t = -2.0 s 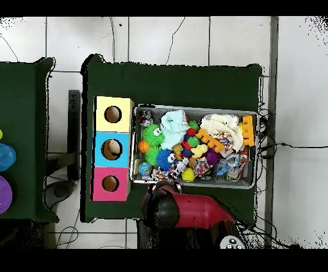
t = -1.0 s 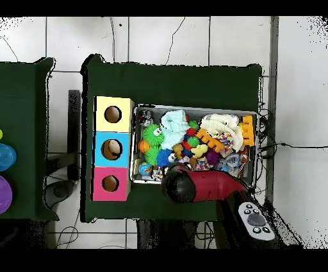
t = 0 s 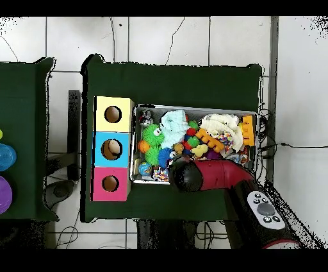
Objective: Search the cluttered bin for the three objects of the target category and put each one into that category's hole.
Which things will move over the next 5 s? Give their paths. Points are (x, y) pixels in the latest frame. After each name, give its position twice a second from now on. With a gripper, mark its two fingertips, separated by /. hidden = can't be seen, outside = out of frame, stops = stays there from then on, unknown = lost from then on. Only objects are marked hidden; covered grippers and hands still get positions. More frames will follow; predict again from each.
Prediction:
gripper: (176, 160)/(185, 157) (175, 154)/(185, 151) (177, 144)/(187, 141) (180, 140)/(190, 137) (180, 144)/(189, 141) (177, 149)/(186, 146) (175, 152)/(184, 148) (178, 149)/(179, 148) (179, 149)/(179, 149) (175, 152)/(175, 152) (159, 153)/(159, 153)

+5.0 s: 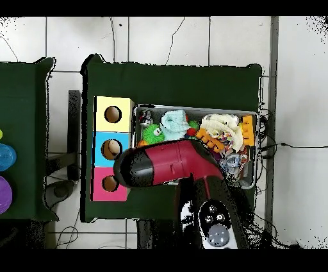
gripper: (159, 153)/(159, 153) (140, 163)/(141, 163) (128, 178)/(128, 178) (115, 182)/(116, 182) (108, 182)/(109, 182) (112, 181)/(113, 181) (108, 181)/(118, 179) (106, 181)/(116, 180) (108, 189)/(116, 189) (114, 185)/(114, 185) (119, 178)/(119, 178)

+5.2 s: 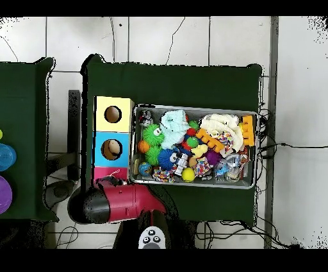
gripper: (119, 178)/(119, 178) (121, 181)/(121, 181) (121, 181)/(121, 181) (120, 186)/(120, 186) (126, 194)/(126, 194) (141, 189)/(141, 189) (166, 177)/(166, 177) (185, 155)/(185, 155) (186, 133)/(186, 133) (192, 125)/(192, 125) (221, 128)/(221, 128)

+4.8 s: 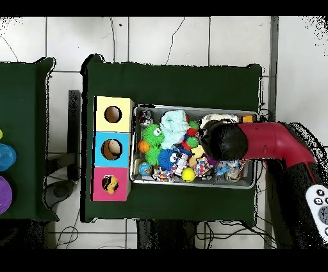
gripper: (213, 127)/(213, 127) (233, 132)/(237, 130) (223, 137)/(230, 129) (203, 140)/(209, 131) (188, 138)/(193, 128) (198, 141)/(201, 131) (213, 143)/(214, 132) (220, 134)/(219, 123) (220, 131)/(219, 120) (216, 133)/(214, 122) (206, 141)/(202, 131)

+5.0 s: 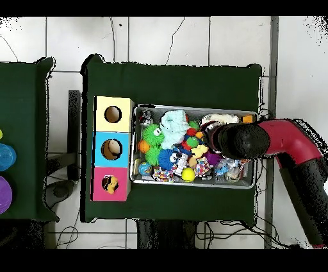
gripper: (207, 141)/(203, 130) (198, 143)/(194, 133) (198, 143)/(193, 134) (201, 144)/(195, 136) (204, 147)/(198, 140) (204, 149)/(198, 141) (205, 151)/(199, 143) (207, 154)/(201, 146) (206, 157)/(200, 149) (199, 154)/(199, 154) (199, 158)/(198, 157)

